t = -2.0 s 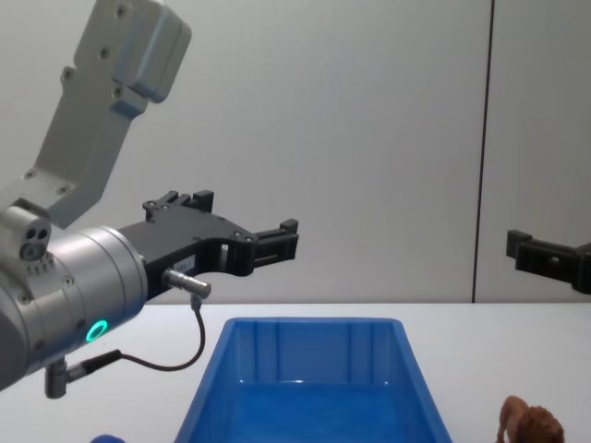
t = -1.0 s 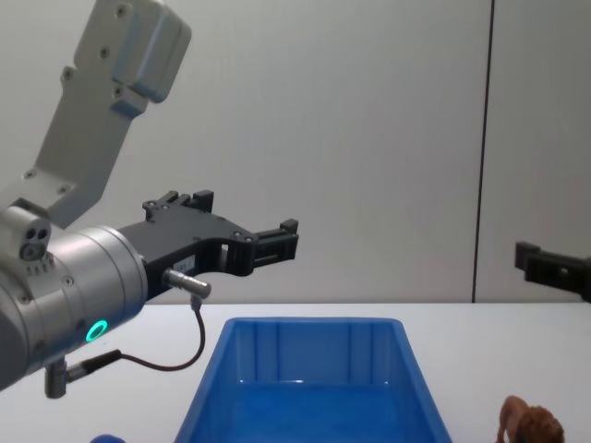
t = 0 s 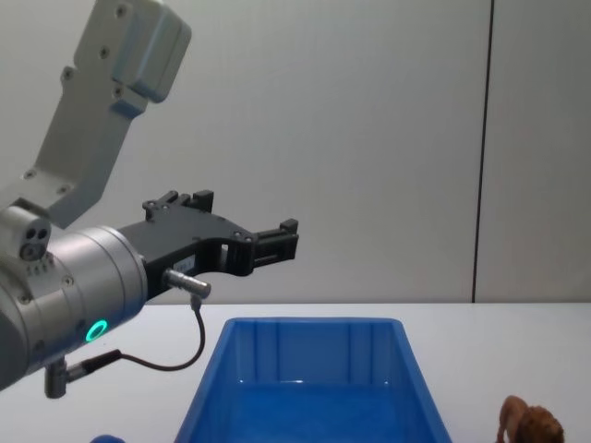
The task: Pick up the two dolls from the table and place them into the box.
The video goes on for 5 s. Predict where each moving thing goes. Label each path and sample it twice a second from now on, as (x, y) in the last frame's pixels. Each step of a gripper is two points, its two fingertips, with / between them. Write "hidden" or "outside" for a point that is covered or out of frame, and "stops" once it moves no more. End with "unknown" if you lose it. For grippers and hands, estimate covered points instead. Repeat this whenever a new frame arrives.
pink toy pig: hidden hidden hidden (587, 345) (540, 318) (462, 274) (358, 376) (300, 407) (277, 420) stops
right gripper: outside outside outside outside outside (415, 285)/(434, 273) (365, 300)/(401, 284) (367, 318)/(419, 293) (403, 349)/(463, 320) (462, 389)/(525, 358) (501, 419)/(558, 392)

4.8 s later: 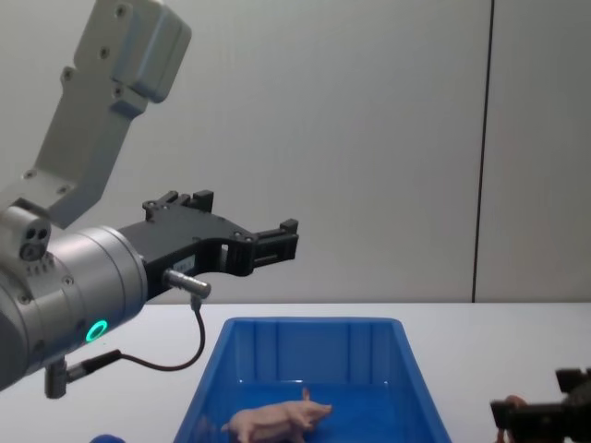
brown toy lion: (530, 428) (529, 425) (525, 407) (498, 332) (424, 265) (332, 336) (295, 385) stops
left gripper: (205, 198)/(290, 227) (205, 198)/(290, 227) (205, 198)/(290, 227) (205, 198)/(290, 227) (205, 198)/(290, 227) (205, 198)/(290, 227) (205, 198)/(290, 227) (203, 200)/(288, 229) (156, 229)/(243, 259) (52, 323)/(146, 353) outside
right gripper: (497, 413)/(562, 380) (508, 429)/(553, 408) (514, 430)/(541, 416) (486, 360)/(513, 341) (412, 291)/(440, 274) (347, 306)/(390, 284) (367, 324)/(420, 297) (443, 332)/(499, 306) (493, 335)/(548, 310) (507, 335)/(563, 311) (511, 335)/(566, 311)

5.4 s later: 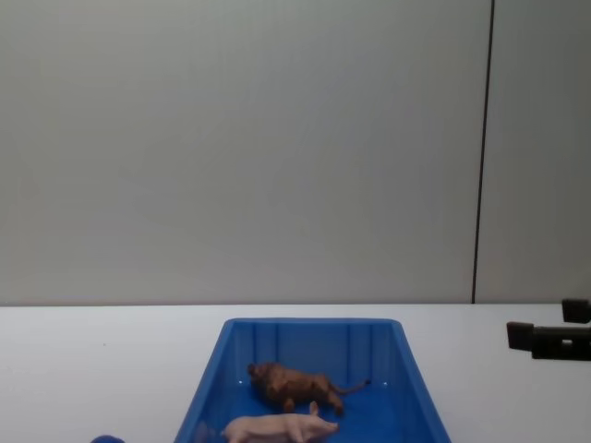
small blue toy: (108, 441) (108, 441) (108, 441) (108, 441) (108, 441) (108, 441) (108, 441) (108, 441) (107, 441) (107, 437) (150, 355)
left gripper: outside outside (0, 360)/(46, 399) (0, 255)/(63, 298) (4, 232)/(88, 282) (7, 310)/(86, 360) (30, 366)/(109, 411) (58, 408)/(136, 441) (78, 427)/(143, 441) (93, 425)/(133, 441) (139, 338)/(178, 362)

